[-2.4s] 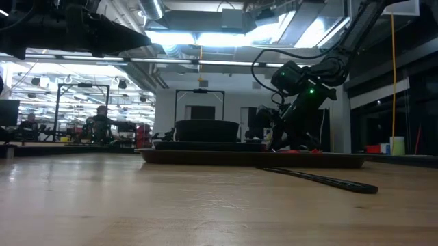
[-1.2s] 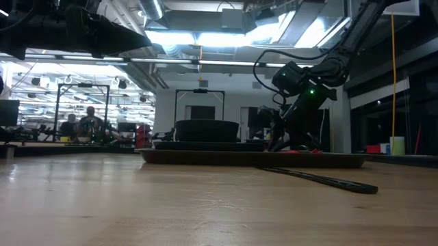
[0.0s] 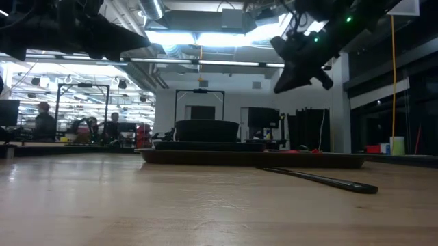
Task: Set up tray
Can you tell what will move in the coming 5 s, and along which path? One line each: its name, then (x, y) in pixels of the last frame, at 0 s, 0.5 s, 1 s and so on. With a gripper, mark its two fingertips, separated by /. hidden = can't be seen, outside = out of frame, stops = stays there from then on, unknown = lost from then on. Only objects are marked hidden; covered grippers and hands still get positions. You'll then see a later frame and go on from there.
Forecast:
robot's left gripper: (150, 41)/(150, 41) (148, 61)/(148, 61) (149, 65)/(149, 65) (157, 55)/(157, 55) (182, 57)/(182, 57) (217, 63)/(217, 63) (217, 70)/(217, 70) (218, 67)/(218, 67) stops
robot's right gripper: (274, 94)/(274, 94) (269, 96)/(269, 96) (266, 90)/(266, 91) (278, 83)/(278, 83) (306, 73)/(306, 73) (334, 109)/(334, 109) (342, 161)/(341, 161) (362, 182)/(362, 182) (368, 193)/(368, 193) (367, 198)/(367, 198) (396, 209)/(396, 209)

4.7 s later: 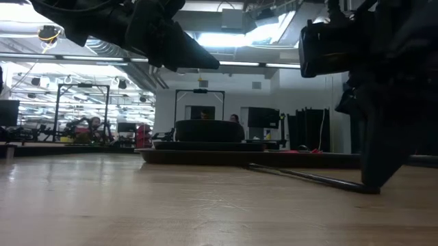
dark table knife: (316, 178) (315, 178) (312, 178) (306, 178) stops
robot's left gripper: (219, 66)/(219, 66) (219, 65)/(219, 65) (218, 65)/(217, 64) (215, 79)/(213, 78) (224, 97)/(219, 99) (223, 104)/(217, 103) (222, 133)/(217, 135) (217, 153)/(211, 158) (205, 163)/(199, 168) (206, 170)/(199, 174) (214, 173)/(207, 177)
robot's right gripper: (378, 203)/(378, 203) (407, 211)/(406, 211) (411, 211)/(411, 211) (408, 210)/(408, 210) (408, 210)/(407, 210) (407, 210)/(407, 210) (406, 210)/(406, 210) (403, 210)/(403, 209) stops

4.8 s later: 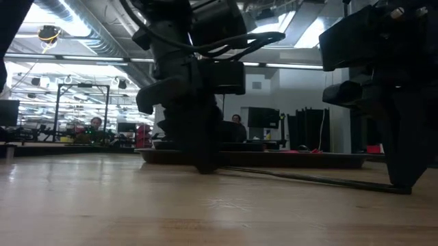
dark table knife: (305, 178) (305, 178) (305, 178) (301, 176) (299, 170) (298, 168) (299, 146) (296, 129) (292, 126) stops
robot's left gripper: (214, 172)/(206, 175) (213, 175)/(207, 178) (212, 176)/(207, 178) (211, 176)/(206, 179) (213, 162)/(208, 164) (216, 155)/(211, 158) (218, 136)/(213, 138) (222, 123)/(218, 126) stops
robot's right gripper: (402, 209)/(402, 209) (401, 209)/(401, 209) (401, 209)/(401, 209) (389, 176)/(384, 174) (357, 95)/(356, 95) (355, 65)/(352, 65) (338, 56)/(337, 56) (311, 82)/(309, 81) (295, 114)/(294, 106) (289, 132)/(289, 122) (283, 141)/(284, 131)

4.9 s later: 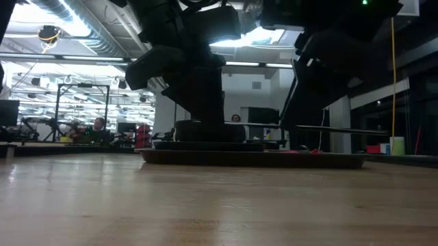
robot's right gripper: (284, 136)/(284, 127) (281, 153)/(281, 142) (272, 153)/(274, 144) (276, 139)/(276, 134) (281, 141)/(280, 135) (281, 141)/(280, 135) (283, 142)/(282, 136) (285, 144)/(283, 137) (284, 142)/(284, 138) (286, 143)/(285, 141) (289, 145)/(288, 143)

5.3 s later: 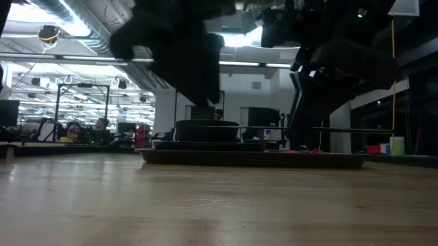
dark table knife: (296, 128) (299, 106) (312, 93) (315, 90) (309, 91) (301, 90) (297, 96) (303, 109) (298, 109) (296, 139) (296, 146)
robot's left gripper: (219, 105)/(209, 110) (189, 64)/(184, 63) (165, 56)/(162, 56) (171, 56)/(169, 55) (179, 57)/(179, 57) stops
robot's right gripper: (289, 145)/(288, 143) (295, 123)/(294, 122) (307, 110)/(306, 109) (306, 98)/(306, 98) (290, 95)/(291, 95) (276, 80)/(278, 81) (279, 96)/(281, 96) (296, 112)/(299, 113) (291, 113)/(294, 114) (290, 137)/(293, 138) (291, 145)/(295, 145)

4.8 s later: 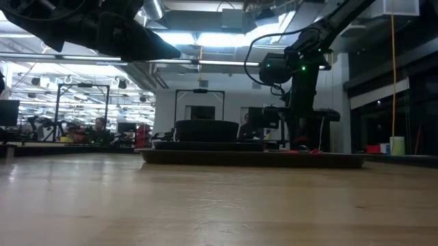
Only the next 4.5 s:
dark table knife: (296, 144) (295, 149) (295, 152) (296, 154) (296, 156) hidden hidden hidden hidden hidden
robot's right gripper: (291, 146)/(294, 146) (291, 145)/(295, 145) (290, 153)/(293, 153) (291, 158)/(295, 158) (290, 160)/(294, 160) (290, 160)/(295, 161) (289, 157)/(294, 158) (289, 151)/(294, 152) (297, 110)/(300, 110) (298, 93)/(299, 93)

